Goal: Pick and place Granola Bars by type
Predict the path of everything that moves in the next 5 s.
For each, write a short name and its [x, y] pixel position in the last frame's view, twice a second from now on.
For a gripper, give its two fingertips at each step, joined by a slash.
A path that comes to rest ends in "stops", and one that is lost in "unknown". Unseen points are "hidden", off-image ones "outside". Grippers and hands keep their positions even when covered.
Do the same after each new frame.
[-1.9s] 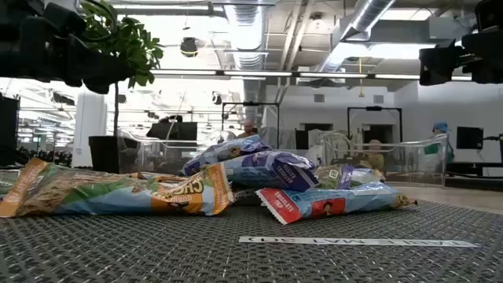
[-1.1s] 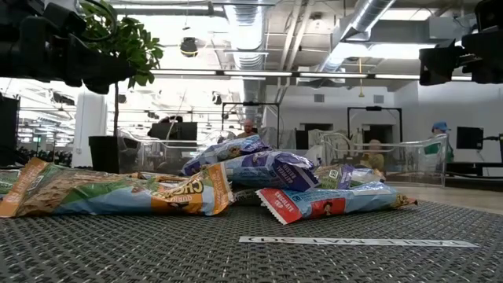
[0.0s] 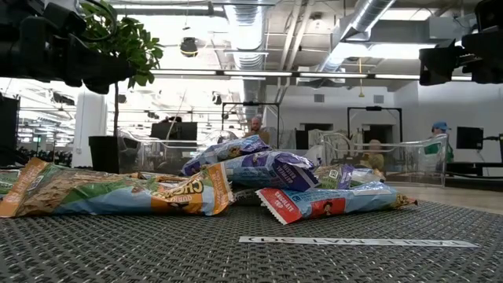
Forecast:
blue and purple granola bar: [226, 155] [226, 155] [226, 155] [226, 155] [226, 155] [226, 155] [227, 155] [230, 158] [234, 160] [242, 161] [246, 162]
robot's left gripper: [136, 72]/[129, 67] [136, 72]/[129, 67] [136, 73]/[129, 66] [137, 88]/[130, 83] [166, 80]/[157, 77] [212, 93]/[200, 98] [216, 133]/[197, 143] [235, 156]/[217, 170] [230, 163]/[213, 176] [248, 174]/[234, 188] [251, 175]/[238, 188]

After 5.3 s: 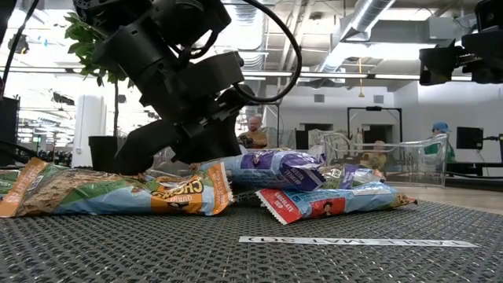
blue and purple granola bar: [247, 161] [266, 126] [291, 59] [280, 48] [258, 79] [259, 102] [263, 122] [257, 142] hidden hidden hidden
robot's left gripper: [247, 178]/[242, 183] [270, 144]/[268, 147] [291, 60]/[291, 61] [279, 51]/[280, 51] [260, 82]/[261, 82] [256, 108]/[257, 106] [271, 127]/[273, 126] [259, 141]/[261, 140] [255, 142]/[261, 139] [257, 140]/[265, 136] [291, 116]/[297, 111]

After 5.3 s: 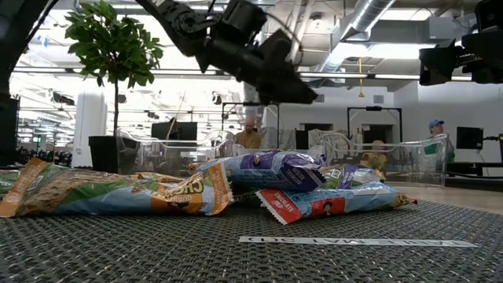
blue and purple granola bar: [263, 171] [263, 171] [263, 171] [263, 171] [263, 171] [270, 171] [282, 171] [295, 172] [314, 149] [331, 108] [320, 91]
robot's left gripper: [315, 99]/[318, 96] [336, 87]/[335, 88] [301, 120]/[287, 127] [278, 128]/[258, 137] [249, 140]/[224, 149] [256, 161]/[234, 172] [272, 174]/[251, 187] [275, 177]/[268, 181] [293, 159]/[292, 161] [330, 103]/[329, 104] [315, 89]/[315, 91]

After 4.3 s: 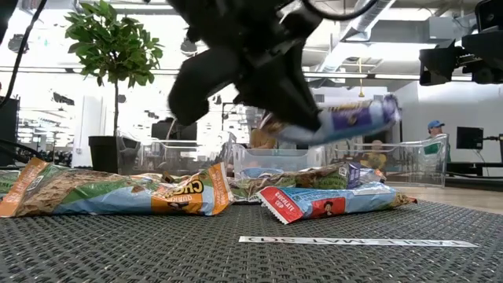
blue and purple granola bar: [329, 121] [333, 88] [301, 94] [277, 116] [268, 143] [264, 152] [263, 164] [263, 169] stops
robot's left gripper: [321, 122]/[320, 123] [327, 89]/[327, 90] [290, 99]/[290, 100] [279, 117]/[280, 118] [270, 145]/[271, 146] [267, 149]/[268, 150] [266, 148]/[271, 151] [279, 142]/[284, 146] [317, 124]/[317, 130] [331, 129]/[324, 137] [305, 146]/[290, 152]

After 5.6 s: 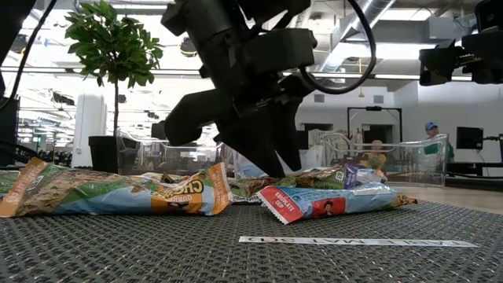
green and purple granola bar: [310, 180] [308, 182] [306, 183] [304, 183] [296, 148] [290, 104] [288, 97] [281, 106] [273, 119] [273, 131] [273, 142]
robot's left gripper: [298, 170]/[284, 180] [302, 178]/[287, 188] [309, 190]/[298, 200] [302, 197]/[302, 197] [300, 150]/[299, 151] [294, 94]/[294, 95] [295, 94]/[295, 95] [280, 105]/[280, 106] [277, 114]/[277, 115] [279, 132]/[279, 132] [275, 144]/[275, 145]

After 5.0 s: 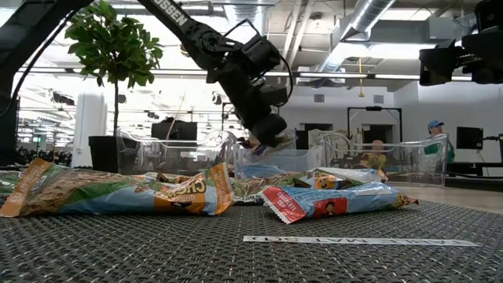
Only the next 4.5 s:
green and purple granola bar: [273, 143] [272, 159] [272, 164] stops
robot's left gripper: [274, 145]/[275, 145] [271, 144]/[275, 148] [276, 141]/[280, 145] [294, 123]/[297, 129] [309, 109]/[310, 118] [294, 105]/[292, 114] [236, 123]/[229, 128] [173, 133]/[163, 133] [122, 170]/[110, 170] [107, 199]/[95, 202]

